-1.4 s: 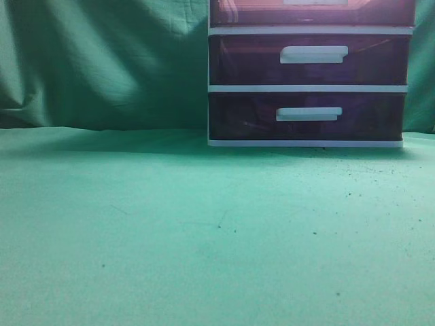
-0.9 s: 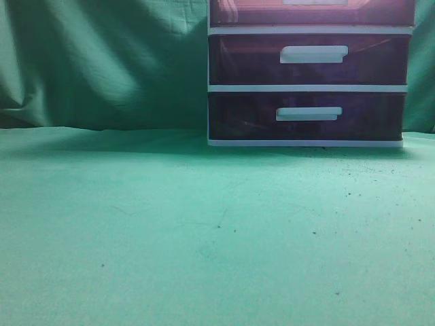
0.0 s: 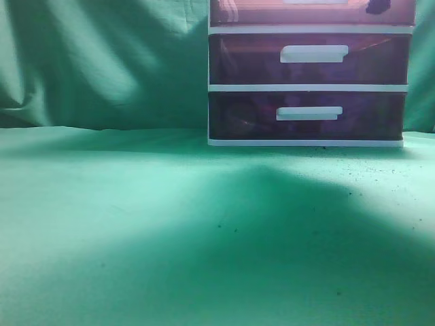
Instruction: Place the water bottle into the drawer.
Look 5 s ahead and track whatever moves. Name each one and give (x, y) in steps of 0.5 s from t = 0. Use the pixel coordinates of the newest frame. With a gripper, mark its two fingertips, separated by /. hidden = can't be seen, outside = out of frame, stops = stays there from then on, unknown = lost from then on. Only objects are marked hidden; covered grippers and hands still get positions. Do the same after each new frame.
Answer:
clear water bottle: hidden hidden hidden hidden hidden hidden hidden hidden (236, 5) (245, 5) (272, 6)
dark robot gripper: (353, 0)/(372, 12) (315, 1)/(355, 29) (358, 2)/(383, 20) (402, 2)/(412, 11) (406, 2)/(415, 9) (403, 3)/(413, 10) (402, 3)/(413, 10) (402, 4)/(413, 11) (401, 5)/(413, 12) stops

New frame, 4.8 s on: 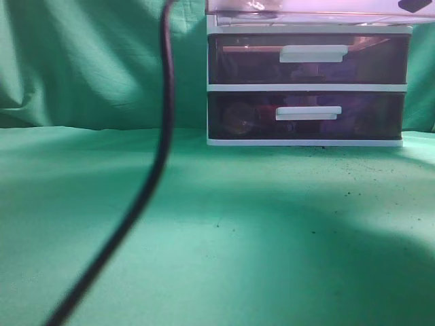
translucent purple drawer with white handle: (319, 7) (318, 7) (316, 7) (313, 8) stops
clear water bottle: (251, 5) (303, 6) (316, 8) (300, 11) stops
dark robot gripper: (399, 3)/(411, 12) (399, 5)/(407, 13) (372, 4)/(383, 17) (328, 0)/(349, 23) (307, 1)/(344, 26) (316, 5)/(353, 26) (332, 6)/(369, 25) (346, 19)/(383, 36) outside outside outside

